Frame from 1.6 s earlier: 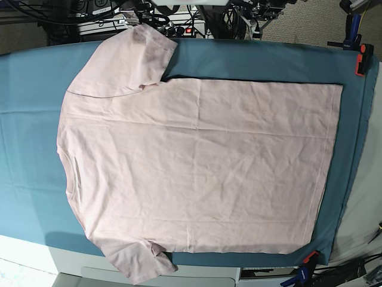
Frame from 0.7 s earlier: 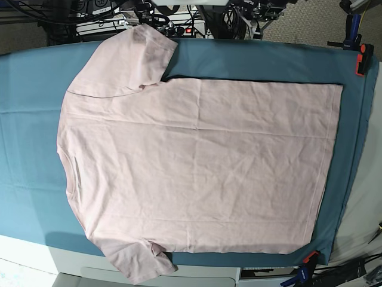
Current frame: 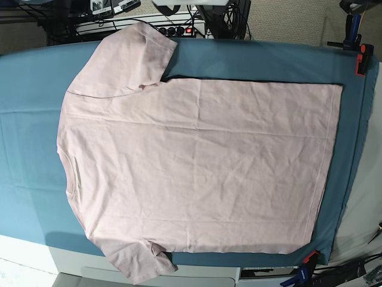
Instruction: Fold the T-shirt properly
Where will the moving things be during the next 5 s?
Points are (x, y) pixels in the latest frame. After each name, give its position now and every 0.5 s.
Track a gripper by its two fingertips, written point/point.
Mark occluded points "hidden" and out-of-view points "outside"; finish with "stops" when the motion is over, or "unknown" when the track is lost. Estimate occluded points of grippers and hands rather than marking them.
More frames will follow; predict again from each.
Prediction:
robot's left gripper: outside (292, 6)/(291, 5) (290, 32)/(288, 30) (293, 41)/(284, 32) (294, 41)/(284, 31) (295, 47)/(286, 37) (317, 85)/(306, 78) (354, 118)/(344, 118) (359, 96)/(351, 97) (355, 96)/(347, 98) (335, 100)/(326, 101)
robot's right gripper: outside (65, 30)/(64, 30) (42, 68)/(41, 67) (78, 73)/(76, 68) (88, 61)/(84, 55) (116, 65)/(110, 60) (112, 57)/(111, 57) (111, 57)/(111, 57) stops

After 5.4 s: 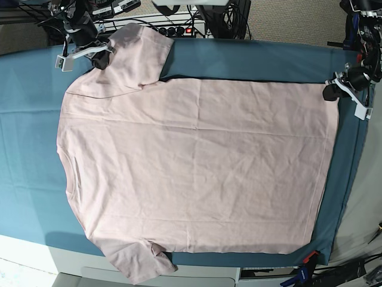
pale pink T-shirt: (191, 158) (191, 148) (187, 128) (185, 123) (183, 119) (183, 117) (184, 120) (184, 124) (184, 130) (184, 138) (183, 141)
robot's left gripper: (327, 99)/(327, 99) (333, 80)/(333, 80) (334, 60)/(333, 60) (321, 44)/(320, 44) (319, 36)/(318, 36) (315, 24)/(315, 24) (310, 29)/(309, 28) (310, 56)/(309, 56) (318, 86)/(317, 85) (315, 101)/(314, 101) (323, 110)/(322, 110)
robot's right gripper: (109, 58)/(108, 58) (98, 45)/(97, 44) (90, 18)/(89, 18) (94, 11)/(94, 10) (99, 1)/(98, 1) outside (93, 3)/(92, 2) (86, 48)/(85, 48) (83, 86)/(82, 86) (93, 109)/(92, 109) (82, 110)/(82, 109)

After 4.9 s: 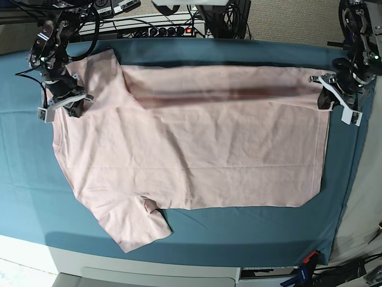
robot's left gripper: (323, 110)/(322, 110) (327, 111)/(318, 110) (331, 110)/(316, 107) (319, 98)/(303, 92) (314, 83)/(299, 76) (315, 82)/(300, 73) (318, 82)/(302, 73) (318, 82)/(302, 73) (318, 82)/(302, 74) (318, 82)/(302, 74) (323, 82)/(307, 74)
robot's right gripper: (84, 110)/(83, 109) (86, 109)/(85, 109) (68, 102)/(57, 97) (51, 84)/(42, 79) (73, 54)/(65, 51) (103, 57)/(95, 54) (103, 58)/(103, 58) (103, 91)/(102, 91) (110, 141)/(109, 141) (116, 156)/(106, 157) (91, 140)/(82, 139)

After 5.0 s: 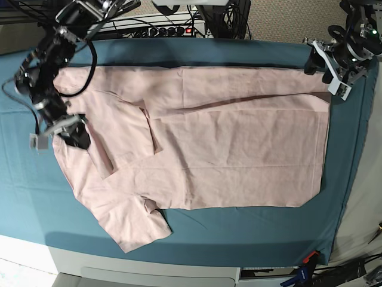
pale pink T-shirt: (183, 142) (183, 142) (183, 142) (183, 142) (184, 140) (185, 134) (186, 130) (186, 127) stops
robot's left gripper: (323, 82)/(307, 74) (327, 83)/(311, 75) (332, 83)/(315, 77) (344, 78)/(329, 75) (334, 85)/(324, 84) (336, 80)/(335, 80) (341, 71)/(340, 71) (339, 65)/(338, 65) (348, 71)/(338, 69) (344, 77)/(344, 77) (331, 71)/(331, 71)
robot's right gripper: (91, 140)/(82, 139) (34, 81)/(25, 76) (53, 79)/(48, 72) (67, 83)/(62, 78) (67, 83)/(62, 78) (69, 73)/(68, 72) (64, 60)/(63, 59) (63, 59)/(63, 59) (50, 66)/(45, 62) (14, 82)/(9, 79) (14, 86)/(10, 83)

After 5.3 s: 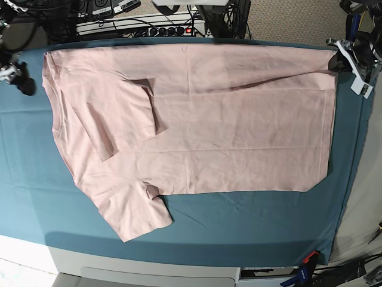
robot's left gripper: (331, 71)/(331, 71) (327, 65)/(326, 65) (319, 77)/(319, 77) (336, 115)/(336, 115) (338, 156)/(330, 156) (330, 185)/(322, 186) (328, 183)/(321, 184) (333, 181)/(325, 182) (327, 167)/(320, 170) (322, 180)/(316, 183) (304, 179)/(298, 182)
robot's right gripper: (38, 88)/(34, 86) (49, 105)/(43, 104) (52, 106)/(45, 105) (68, 102)/(61, 101) (67, 153)/(58, 152) (80, 196)/(66, 191) (89, 183)/(76, 177) (100, 187)/(87, 180) (95, 179)/(94, 179) stops

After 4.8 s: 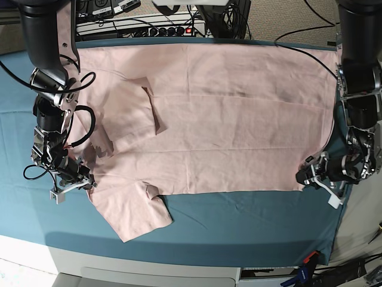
robot's left gripper: (305, 181)/(299, 183) (314, 178)/(306, 180) (313, 179)/(304, 182) (306, 180)/(304, 180) (316, 180)/(315, 180) (322, 179)/(321, 179) (322, 184)/(321, 184) (322, 184)/(321, 184) (324, 184)/(318, 185) (320, 185)/(319, 185) (327, 183)/(326, 183)

